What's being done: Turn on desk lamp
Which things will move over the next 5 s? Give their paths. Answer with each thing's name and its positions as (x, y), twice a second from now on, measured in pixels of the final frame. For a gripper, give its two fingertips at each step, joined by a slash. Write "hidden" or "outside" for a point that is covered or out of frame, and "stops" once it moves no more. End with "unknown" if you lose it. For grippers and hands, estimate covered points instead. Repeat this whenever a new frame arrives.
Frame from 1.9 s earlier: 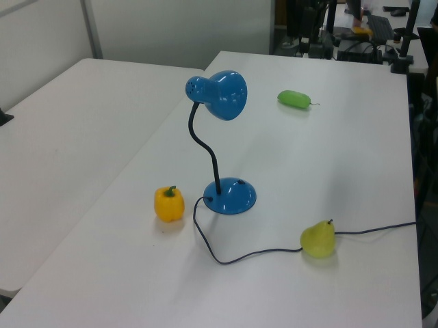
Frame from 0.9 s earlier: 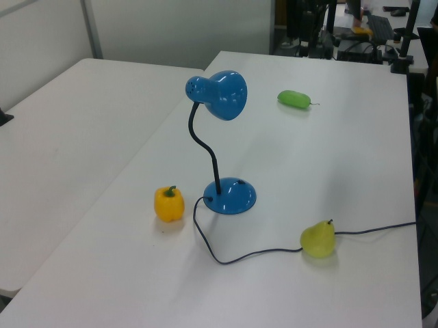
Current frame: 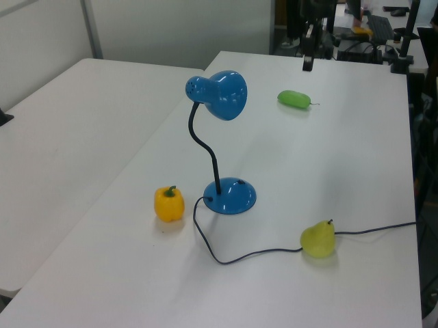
gripper: (307, 70)/(307, 70) (292, 101)/(292, 101) (267, 127)/(266, 127) (246, 161)/(246, 161) (240, 177)/(240, 177) (240, 178)/(240, 178) (237, 178)/(237, 178) (237, 179)/(237, 179) (237, 180)/(237, 180) (237, 180)/(237, 180) (236, 183)/(236, 183)

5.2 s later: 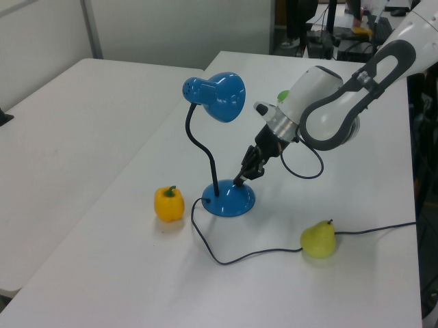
gripper: (236, 184)/(236, 184) (235, 183)/(235, 183) (235, 183)/(235, 183) (235, 184)/(235, 184) (234, 179)/(234, 179) (236, 175)/(236, 175) (239, 179)/(239, 179) (239, 180)/(239, 181) stops

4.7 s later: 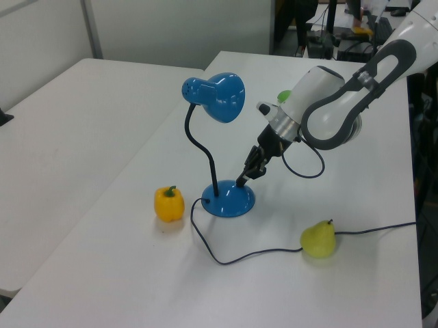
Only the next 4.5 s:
gripper: (239, 184)/(239, 184) (236, 183)/(236, 183) (236, 184)/(236, 184) (235, 185)/(235, 185) (235, 184)/(235, 184) (248, 182)/(248, 182) (268, 170)/(268, 170) (292, 133)/(292, 135) (323, 59)/(319, 67) (325, 30)/(315, 36)

